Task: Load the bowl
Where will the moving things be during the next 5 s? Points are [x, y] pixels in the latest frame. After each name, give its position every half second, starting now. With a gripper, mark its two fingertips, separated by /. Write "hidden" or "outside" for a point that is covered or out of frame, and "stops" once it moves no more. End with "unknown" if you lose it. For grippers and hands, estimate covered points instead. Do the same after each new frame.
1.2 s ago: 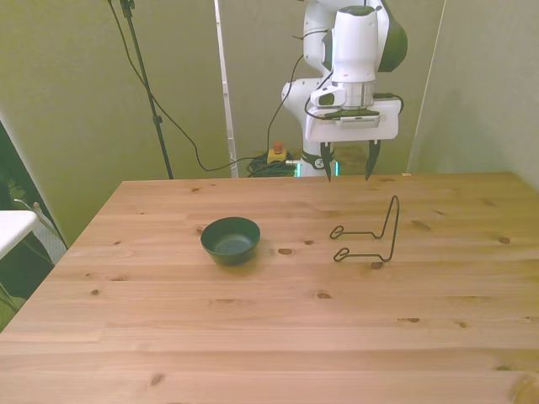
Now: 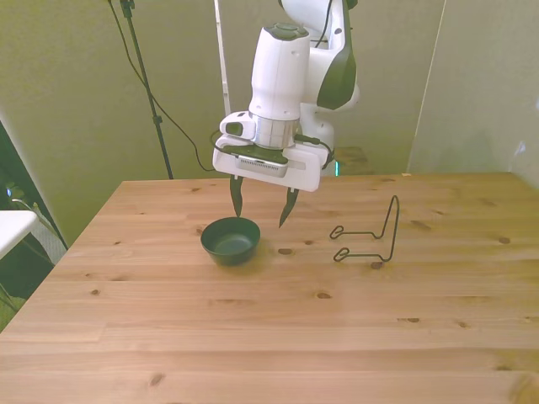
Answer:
dark green bowl: [231, 241] [231, 241] [231, 241] [231, 241] [231, 241] [231, 241] [235, 242] [259, 224] [303, 173] [344, 185] [353, 193]
gripper: [242, 212]/[279, 221] [235, 218]/[271, 228] [236, 232]/[273, 242] [242, 235]/[278, 246] [241, 236]/[277, 247] [251, 239]/[270, 245] [257, 241]/[267, 244] [302, 207]/[302, 207] [326, 153]/[326, 153] [354, 160]/[354, 160] [370, 168]/[370, 168]

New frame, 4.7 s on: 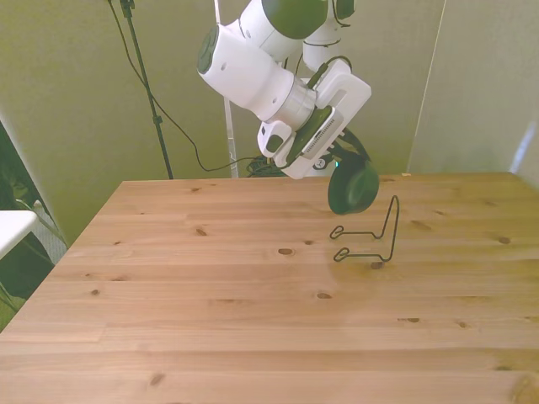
dark green bowl: [353, 186] [354, 197] [366, 190] [368, 202] [369, 213] [368, 220] [367, 227] stops
gripper: [362, 160]/[362, 160] [363, 173]/[363, 173] [378, 164]/[378, 164] [383, 176]/[383, 176] [377, 187]/[377, 187] [375, 190]/[375, 190] [377, 202]/[377, 202] [377, 201]/[377, 201] [379, 197]/[385, 192] [371, 193]/[393, 177] [359, 166]/[398, 153]

